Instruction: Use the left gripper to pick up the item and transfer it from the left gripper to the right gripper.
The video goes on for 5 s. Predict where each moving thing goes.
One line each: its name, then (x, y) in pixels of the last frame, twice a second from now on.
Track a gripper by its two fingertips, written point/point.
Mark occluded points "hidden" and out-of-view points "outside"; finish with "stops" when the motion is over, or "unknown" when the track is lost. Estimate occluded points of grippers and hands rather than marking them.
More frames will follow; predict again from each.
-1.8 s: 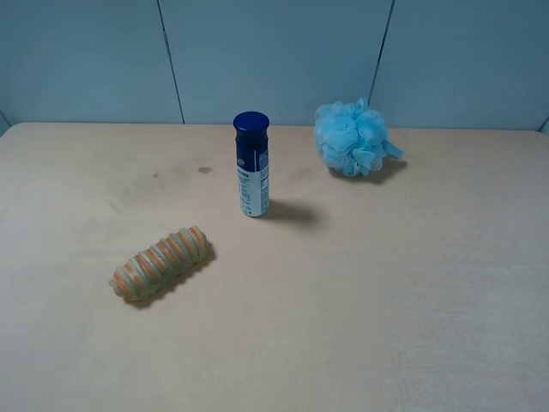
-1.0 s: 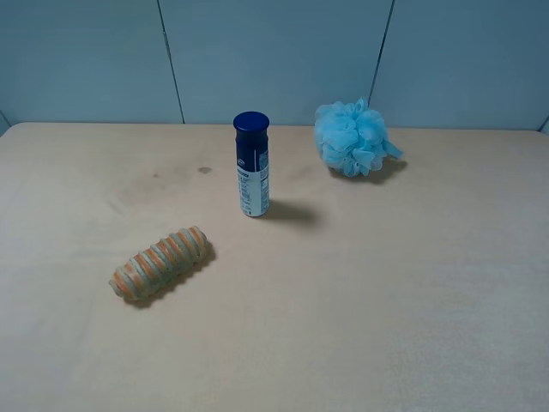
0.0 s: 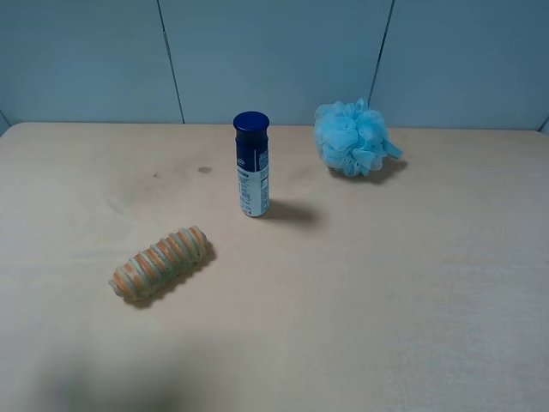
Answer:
orange-striped ridged bread roll: (160, 264) (160, 264) (160, 264) (160, 264) (160, 264) (160, 264) (160, 249) (126, 234) (113, 198) (164, 182) (222, 180)
left gripper: outside outside (133, 289)/(106, 250) (148, 301)/(120, 263) (149, 302)/(125, 268) (145, 294)/(127, 270) (141, 274)/(127, 256) (96, 261)/(84, 238) (79, 231)/(65, 206) (127, 213)/(116, 188) (182, 208)/(175, 182)

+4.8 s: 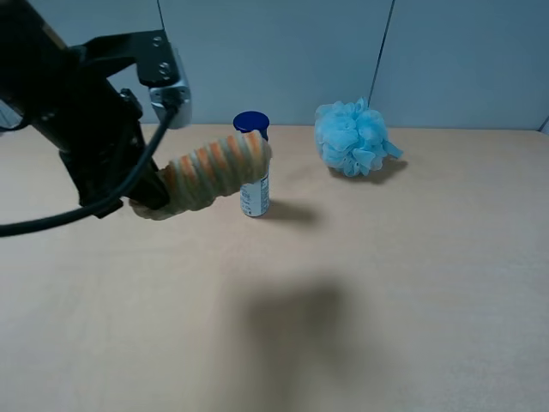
orange-striped ridged bread roll: (202, 175) (252, 188) (303, 200) (305, 198) (308, 195) (309, 194) (309, 196) (310, 197) stops
left gripper: (163, 205)/(154, 179) (211, 212)/(207, 186) (260, 219)/(259, 193) (264, 215)/(262, 190) (267, 210)/(265, 186) (270, 210)/(267, 182) (275, 220)/(267, 167) (264, 224)/(245, 133) (194, 198)/(163, 98) outside outside
right gripper: outside outside (428, 179)/(480, 203) (386, 174)/(431, 200) (343, 170)/(381, 197) (322, 160)/(351, 188) (326, 168)/(340, 183) stops

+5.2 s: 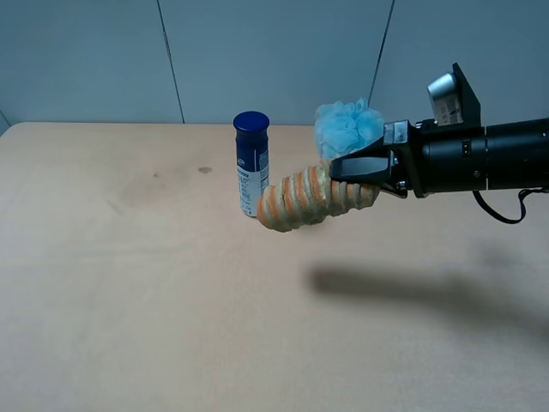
orange-striped ridged bread roll: (317, 197) (321, 197) (323, 197) (324, 198) (332, 213) (353, 216) (395, 200) (395, 216) (390, 217) (395, 226) (399, 235)
right gripper: (330, 169)/(344, 184) (335, 171)/(347, 185) (336, 171)/(348, 185) (336, 171)/(349, 185) (342, 186)/(358, 197) (360, 187)/(379, 196) (397, 169)/(419, 173) (396, 188)/(423, 196) (387, 191)/(427, 212) (405, 143)/(455, 165) (447, 75)/(510, 94)

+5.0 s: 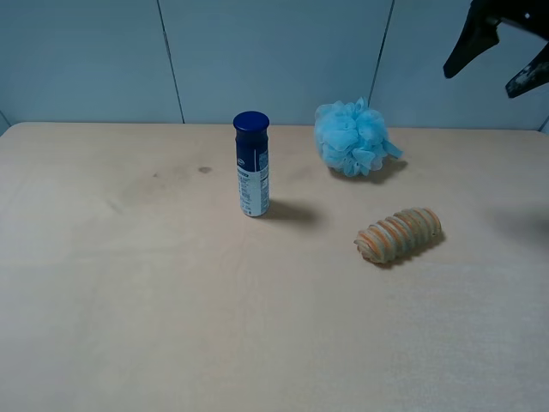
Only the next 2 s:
right gripper: (447, 75)/(510, 94) (517, 56)/(547, 77) outside outside outside

